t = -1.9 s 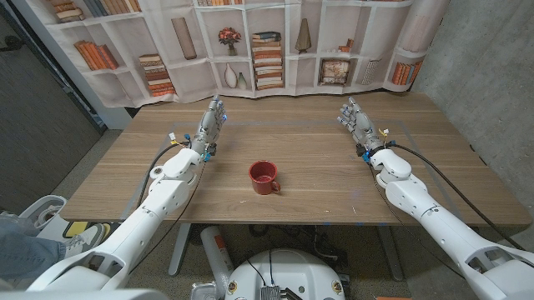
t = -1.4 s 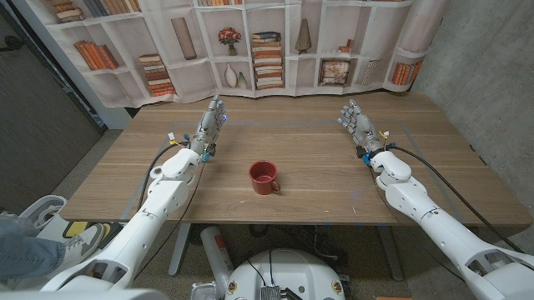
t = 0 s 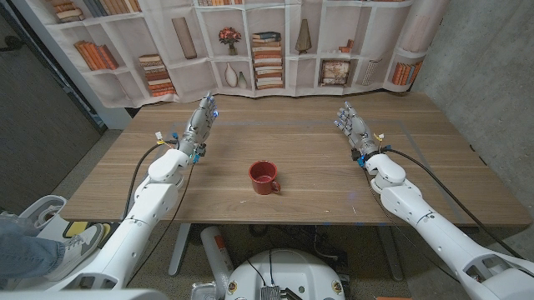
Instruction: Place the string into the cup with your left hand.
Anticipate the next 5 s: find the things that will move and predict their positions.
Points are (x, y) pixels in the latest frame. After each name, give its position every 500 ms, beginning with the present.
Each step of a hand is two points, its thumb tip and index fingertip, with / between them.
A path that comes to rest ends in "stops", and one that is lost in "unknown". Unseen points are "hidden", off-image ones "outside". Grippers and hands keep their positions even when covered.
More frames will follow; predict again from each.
left robot hand: (204, 100)/(209, 92) (203, 102)/(208, 95) (200, 103)/(205, 96) (197, 106)/(202, 98) (192, 108)/(197, 100) (185, 110)/(190, 101) (177, 111)/(183, 102) (170, 112)/(176, 102) (162, 114)/(168, 103) (154, 118)/(161, 106) (146, 123)/(152, 110)
right robot hand: (351, 109)/(346, 102) (350, 109)/(345, 102) (350, 109)/(345, 101) (350, 108)/(345, 100) (349, 109)/(344, 101) (349, 109)/(344, 102) (348, 109)/(343, 101) (346, 108)/(341, 101) (344, 107)/(338, 100) stops

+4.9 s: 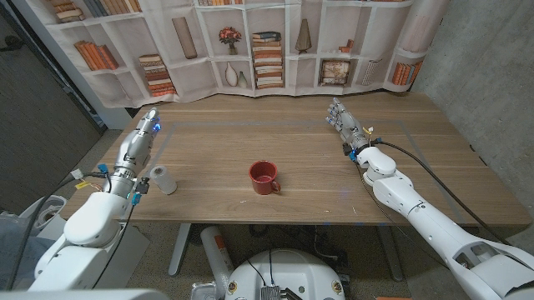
left robot hand: (149, 121)/(154, 108) (140, 127)/(147, 114) (131, 133)/(138, 119) (122, 138)/(129, 123) (117, 143)/(124, 128) (112, 149)/(119, 134) (112, 156)/(119, 140) (122, 156)/(121, 144) (140, 153)/(124, 146) (154, 158)/(132, 148) (166, 161)/(142, 151)

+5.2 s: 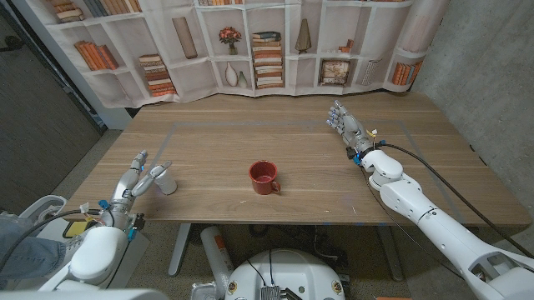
white string spool: (164, 180) (164, 180) (164, 180) (164, 180) (165, 180) (166, 181) (167, 180) (167, 177) (167, 171) (167, 165) (168, 158)
left robot hand: (170, 163)/(145, 152) (176, 167)/(152, 155) (175, 170)/(157, 156) (174, 173)/(161, 157) (174, 175)/(166, 159) (175, 172)/(170, 160) (175, 171)/(172, 160) (176, 167)/(173, 156) (176, 160)/(174, 150) (177, 154)/(175, 143) (177, 148)/(176, 137)

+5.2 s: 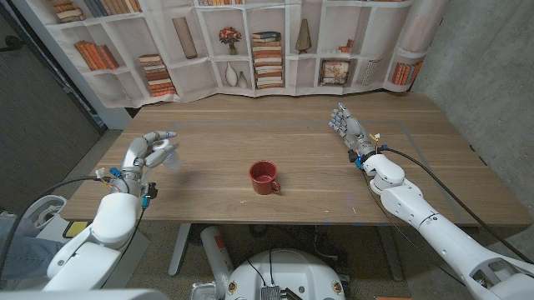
white string spool: (168, 156) (170, 149) (173, 142) (176, 136) (182, 131) (189, 128) (197, 127) (204, 126) (212, 127) (221, 129) (229, 132)
left robot hand: (178, 145)/(176, 134) (180, 138)/(180, 127) (183, 131)/(184, 120) (186, 125)/(187, 114) (193, 121)/(194, 110) (201, 120)/(203, 109) (208, 119)/(211, 108) (216, 118)/(219, 107) (224, 120)/(228, 108) (233, 121)/(237, 110) (241, 124)/(245, 113)

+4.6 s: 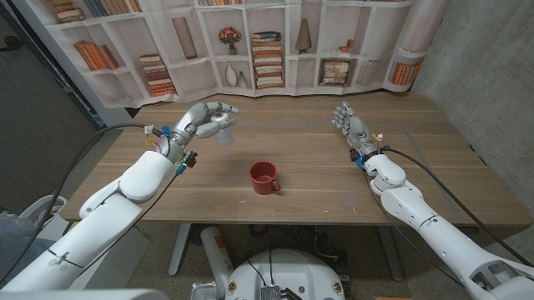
white string spool: (223, 130) (230, 132) (237, 134) (243, 137) (248, 139) (253, 143) (256, 148) (258, 152) (259, 157) stops
left robot hand: (234, 122)/(239, 111) (242, 125)/(247, 114) (250, 128)/(255, 117) (257, 131)/(262, 120) (263, 134)/(267, 123) (267, 138)/(272, 127) (270, 142)/(275, 131) (271, 146)/(275, 135) (272, 150)/(276, 140) stops

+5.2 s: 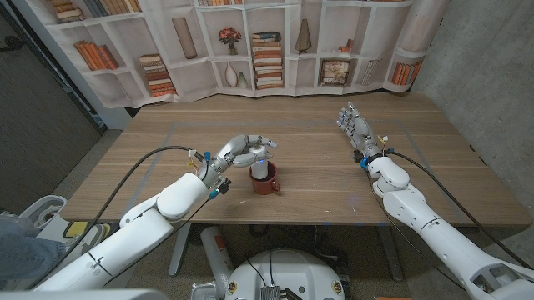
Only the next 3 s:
white string spool: (259, 162) (259, 164) (260, 164) (262, 173) stops
left robot hand: (272, 155)/(276, 145) (272, 157)/(276, 148) (271, 157)/(275, 148) (270, 155)/(275, 142) (270, 155)/(275, 142) (269, 152)/(273, 140) (269, 147)/(273, 133)

